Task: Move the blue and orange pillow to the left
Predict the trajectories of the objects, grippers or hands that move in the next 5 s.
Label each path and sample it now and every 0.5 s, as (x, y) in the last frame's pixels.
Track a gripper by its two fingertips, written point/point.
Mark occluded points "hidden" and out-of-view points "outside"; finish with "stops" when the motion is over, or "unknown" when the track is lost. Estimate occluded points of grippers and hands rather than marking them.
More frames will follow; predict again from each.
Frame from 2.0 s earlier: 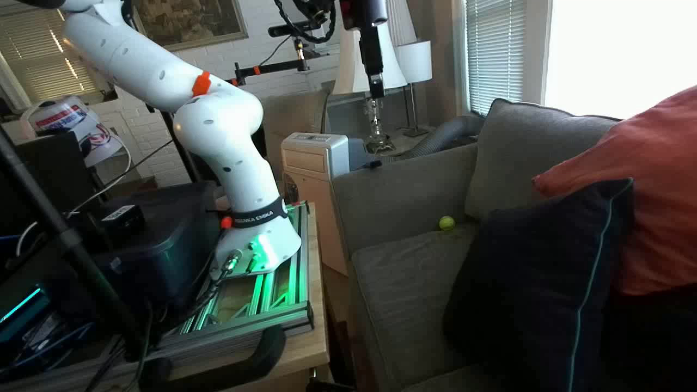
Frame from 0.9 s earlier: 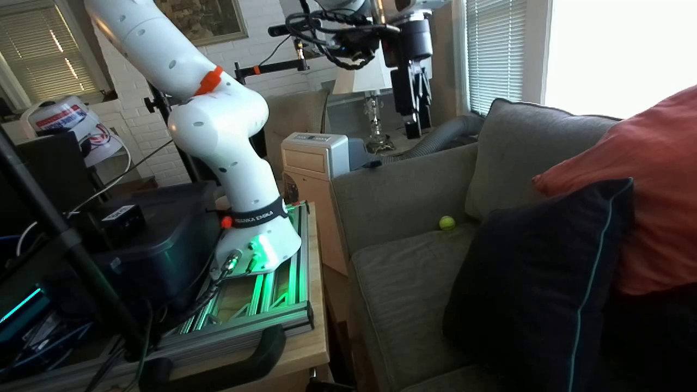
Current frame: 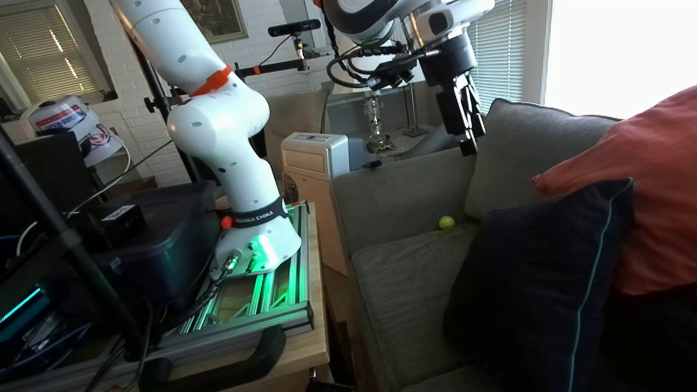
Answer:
dark blue pillow: (541, 286) (541, 286) (541, 286) (541, 286) (541, 286) (541, 286) (541, 286) (541, 287) (537, 289) (524, 284) (504, 267)
gripper: (473, 154)/(479, 138) (504, 163)/(503, 138) (540, 161)/(527, 136) (567, 197)/(549, 171) (574, 204)/(557, 177) (578, 196)/(563, 169) (591, 201)/(571, 173) (603, 212)/(586, 192) (582, 220)/(580, 216) (552, 199)/(552, 197) (509, 175)/(508, 173)

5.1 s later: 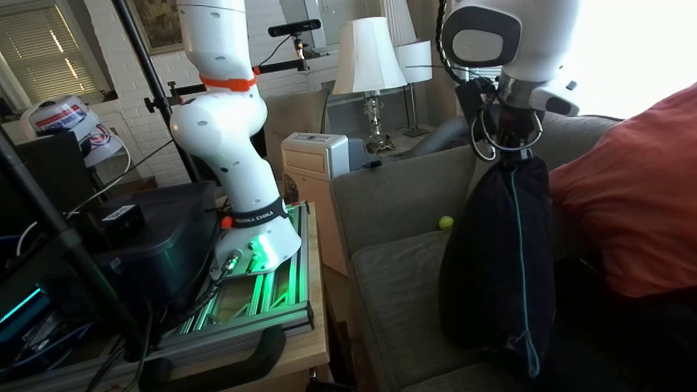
dark blue pillow: (501, 265) (490, 247) (478, 236) (466, 230) (454, 224) (451, 220) (447, 211) (452, 214) stops
gripper: (503, 171)/(503, 170) (476, 155)/(475, 154) (456, 150)/(455, 149) (437, 146)/(436, 145) (432, 144)/(431, 143) (432, 145)/(431, 144) (425, 135)/(424, 134) (429, 132)/(422, 126) (452, 131)/(435, 117) (503, 142)/(483, 129) (535, 165)/(513, 155)

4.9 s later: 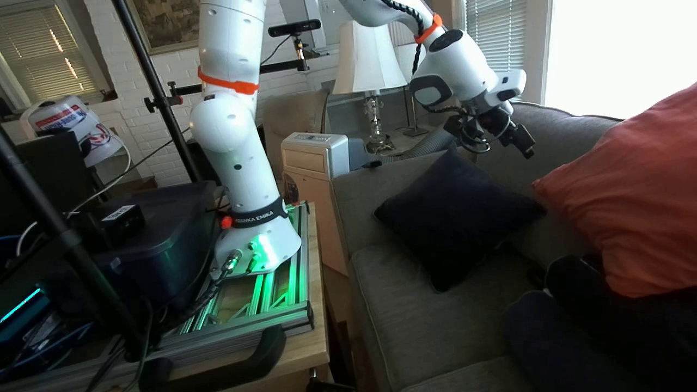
orange pillow: (664, 195) (664, 195) (664, 195) (664, 195) (664, 195) (668, 197) (665, 198) (651, 199) (608, 206) (566, 206) (529, 195)
gripper: (529, 155)/(507, 145) (541, 183)/(520, 174) (546, 169)/(527, 161) (551, 177)/(532, 170) (551, 187)/(540, 182) (552, 200)/(551, 200) (539, 193)/(538, 192) (517, 169)/(517, 168) (494, 141)/(494, 141) (471, 131)/(471, 131) (452, 121)/(451, 121)

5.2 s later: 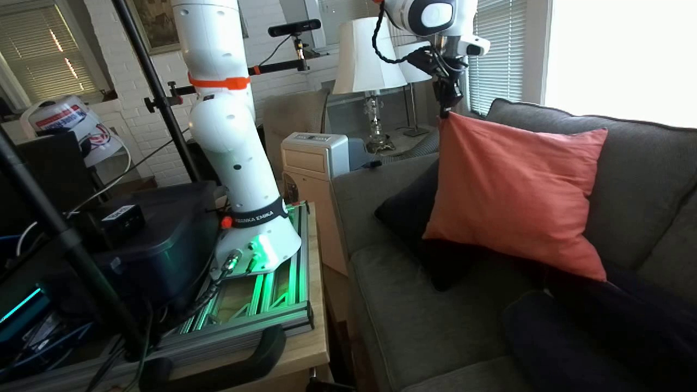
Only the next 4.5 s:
orange pillow: (515, 191) (488, 180) (462, 173) (449, 170) (447, 162) (447, 163) (438, 178) (412, 204) (380, 242) (358, 268)
gripper: (444, 118)/(444, 118) (430, 111)/(430, 111) (418, 96)/(418, 96) (416, 96)/(415, 96) (425, 87)/(424, 87) (432, 89)/(432, 89) (442, 88)/(436, 82) (479, 76)/(466, 64) (504, 76)/(487, 71) (512, 85)/(494, 84)

